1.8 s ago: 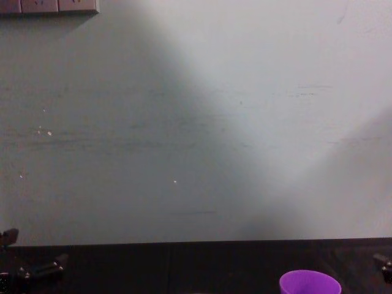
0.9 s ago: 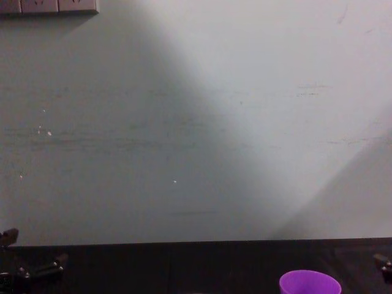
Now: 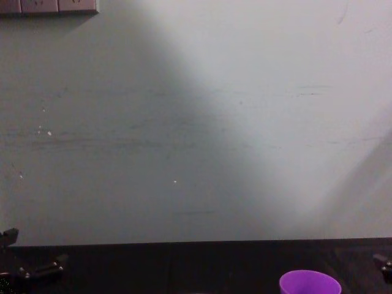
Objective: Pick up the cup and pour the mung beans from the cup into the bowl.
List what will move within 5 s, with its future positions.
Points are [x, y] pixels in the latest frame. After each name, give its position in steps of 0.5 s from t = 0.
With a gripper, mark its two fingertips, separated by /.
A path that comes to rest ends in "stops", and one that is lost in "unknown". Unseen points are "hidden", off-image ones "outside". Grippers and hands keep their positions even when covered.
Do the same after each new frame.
purple plastic cup: [310, 288] [310, 288] [310, 288] [310, 288] [310, 288] [310, 288] [310, 288] [310, 288] [310, 285] [311, 270] [311, 256]
right gripper: [376, 258]/[391, 256] [376, 258]/[391, 256] [376, 258]/[391, 256] [375, 269]/[391, 267] [373, 285]/[391, 283] outside outside outside outside outside outside

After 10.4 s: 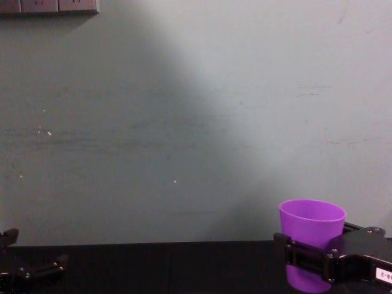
purple plastic cup: [312, 244] [310, 244] [297, 242] [280, 246] [263, 251] [250, 256] [243, 259] [236, 263] [231, 267] [229, 271] [227, 273]
right gripper: [277, 243]/[322, 226] [276, 244]/[319, 224] [267, 250]/[305, 218] [254, 261]/[286, 220] [241, 272]/[266, 223] [231, 280]/[251, 226] [227, 283]/[241, 229] [222, 285]/[232, 232] [220, 290]/[223, 237] [219, 292]/[218, 240] [219, 293]/[214, 243]

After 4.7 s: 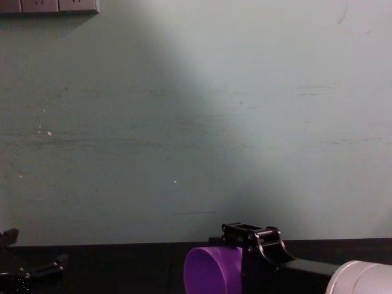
purple plastic cup: [228, 272] [226, 273] [225, 275] [225, 275] [225, 274] [226, 271] [225, 270] [223, 269] [222, 269] [220, 269] [217, 263]
right gripper: [219, 293]/[216, 241] [220, 293]/[213, 244] [221, 293]/[210, 246] [222, 293]/[208, 248] [223, 293]/[207, 248] [224, 292]/[206, 245] [224, 291]/[204, 244] [223, 290]/[200, 244] [222, 289]/[196, 245] [221, 288]/[191, 247] [219, 282]/[186, 243]

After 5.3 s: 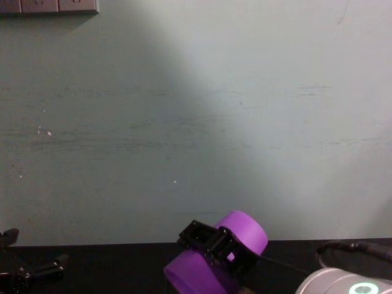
purple plastic cup: [215, 258] [207, 260] [221, 252] [261, 241] [297, 236] [301, 252] [306, 268] [307, 280] [305, 286] stops
right gripper: [219, 278]/[183, 239] [212, 277]/[173, 241] [221, 272]/[194, 221] [247, 264]/[247, 211] [272, 259]/[297, 211] [273, 268]/[306, 233] [275, 277]/[314, 255] [274, 287]/[318, 275] [272, 293]/[323, 282] [279, 279]/[336, 264] [303, 249]/[349, 235]

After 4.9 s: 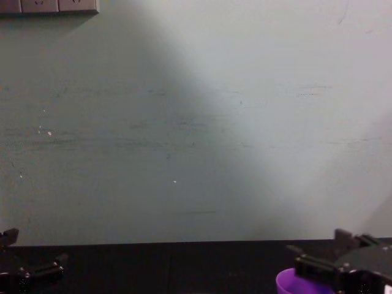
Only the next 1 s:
right gripper: [290, 250]/[338, 235] [355, 244]/[391, 236] [358, 268]/[391, 260]

